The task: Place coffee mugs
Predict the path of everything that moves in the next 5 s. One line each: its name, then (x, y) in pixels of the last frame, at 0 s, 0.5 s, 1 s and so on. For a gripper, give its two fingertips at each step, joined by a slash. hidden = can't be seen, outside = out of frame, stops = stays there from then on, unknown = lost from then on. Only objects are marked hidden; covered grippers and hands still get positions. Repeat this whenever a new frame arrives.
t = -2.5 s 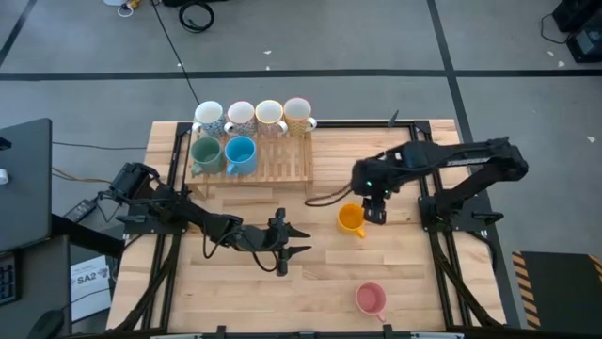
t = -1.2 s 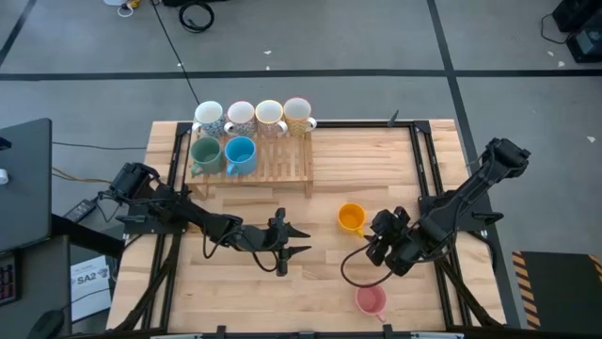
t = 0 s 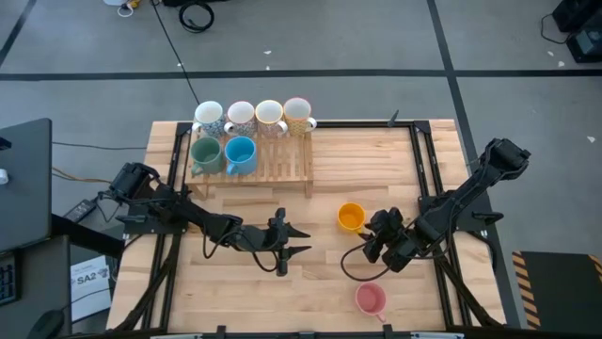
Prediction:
yellow mug: (352, 219) (352, 219) (352, 218) (350, 218) (336, 221) (318, 209) (296, 173) (277, 148) (272, 149) stops
robot's left gripper: (310, 236)/(311, 247) (310, 236)/(311, 247) (310, 236)/(311, 247) (309, 240)/(310, 251) (294, 233)/(294, 244) (273, 234)/(272, 243) (264, 238)/(262, 248) stops
robot's right gripper: (359, 234)/(365, 227) (358, 235)/(365, 227) (359, 237)/(364, 229) (359, 233)/(361, 231) (355, 236)/(356, 234) (334, 225)/(336, 222) (309, 185)/(311, 182) (291, 160)/(294, 157) (285, 161)/(288, 159) (280, 170)/(283, 166) (280, 169)/(283, 165)

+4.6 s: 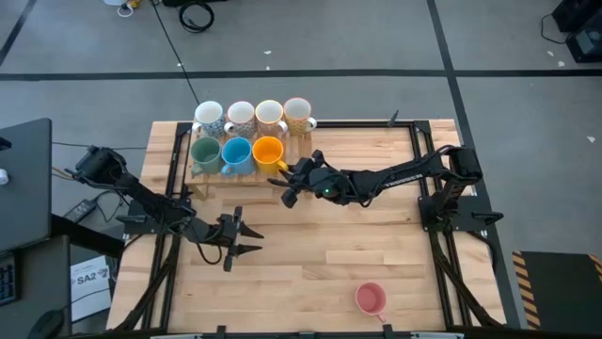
pink mug: (371, 300) (371, 300) (371, 300) (371, 300) (371, 300) (371, 300) (371, 300) (371, 300) (371, 300) (370, 297) (366, 283)
robot's right gripper: (279, 170)/(282, 166) (280, 167)/(283, 163) (280, 166)/(283, 162) (278, 170)/(283, 162) (281, 167)/(288, 157) (326, 213)/(327, 202) (356, 265)/(357, 254) (372, 299)/(371, 286) (366, 290)/(366, 277) (371, 288)/(371, 276) (365, 274)/(365, 272)

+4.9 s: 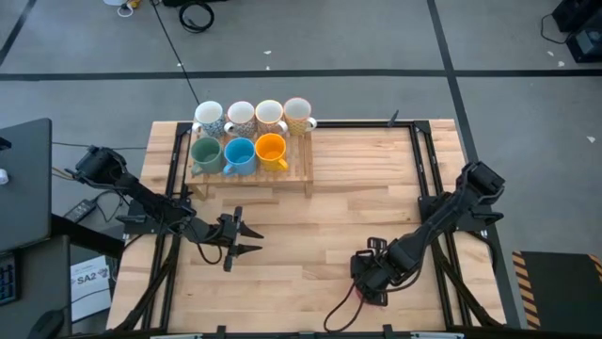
pink mug: (369, 289) (355, 260) (345, 240) (343, 232) (341, 224) stops
robot's right gripper: (367, 278)/(367, 274) (350, 252)/(350, 249) (335, 224)/(334, 222) (334, 217)/(332, 213) (334, 219)/(331, 210) (334, 214)/(330, 205) (347, 213)/(346, 203) (368, 229)/(371, 219) (361, 237)/(364, 227) (353, 234)/(357, 225) (351, 233)/(355, 224)

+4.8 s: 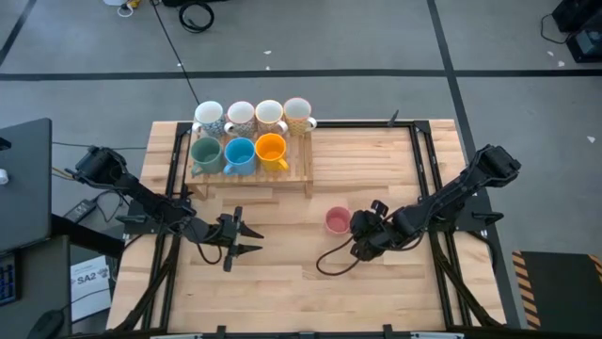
pink mug: (340, 222) (339, 222) (338, 223) (332, 218) (328, 196) (318, 169) (317, 172) (315, 154) (305, 141) (294, 147) (294, 145)
robot's right gripper: (351, 232)/(355, 224) (352, 233)/(354, 228) (351, 233)/(352, 230) (345, 230)/(347, 226) (342, 203)/(344, 199) (332, 174)/(334, 171) (332, 180)/(334, 177) (329, 162)/(332, 158) (318, 149)/(321, 145) (306, 155)/(309, 152) (307, 153)/(310, 149)

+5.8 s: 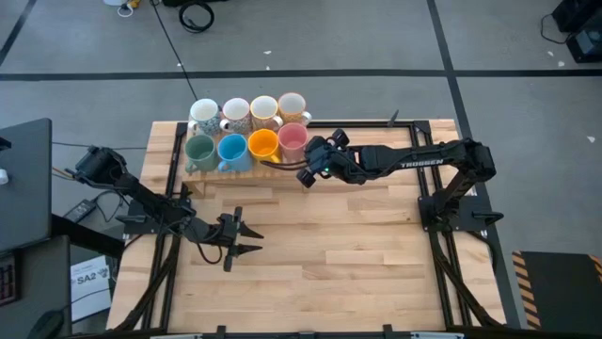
robot's left gripper: (264, 238)/(262, 248) (264, 238)/(262, 248) (264, 238)/(262, 248) (264, 238)/(262, 248) (264, 238)/(262, 248) (264, 238)/(262, 248) (264, 237)/(263, 247) (266, 223)/(265, 233) (254, 216)/(253, 227) (241, 208)/(240, 218) (235, 205)/(234, 216)
robot's right gripper: (305, 152)/(308, 149) (305, 150)/(308, 147) (305, 150)/(309, 146) (304, 152)/(308, 147) (302, 154)/(308, 148) (303, 153)/(308, 147) (330, 151)/(333, 144) (366, 148)/(367, 141) (386, 154)/(387, 146) (393, 169)/(392, 161) (400, 178)/(399, 170)

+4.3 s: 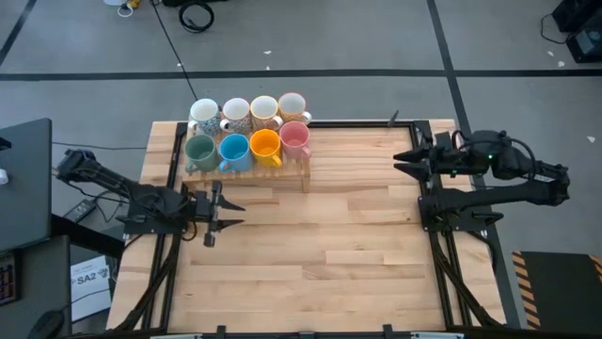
robot's left gripper: (246, 211)/(245, 221) (237, 206)/(236, 217) (232, 203)/(230, 214) (228, 204)/(226, 215) (226, 203)/(224, 214) (225, 203)/(224, 213) (233, 206)/(231, 216) (234, 198)/(234, 208) stops
robot's right gripper: (393, 165)/(392, 157) (397, 176)/(396, 168) (400, 186)/(398, 178) (389, 192)/(387, 184) (379, 200)/(377, 192) (375, 196)/(374, 188) stops

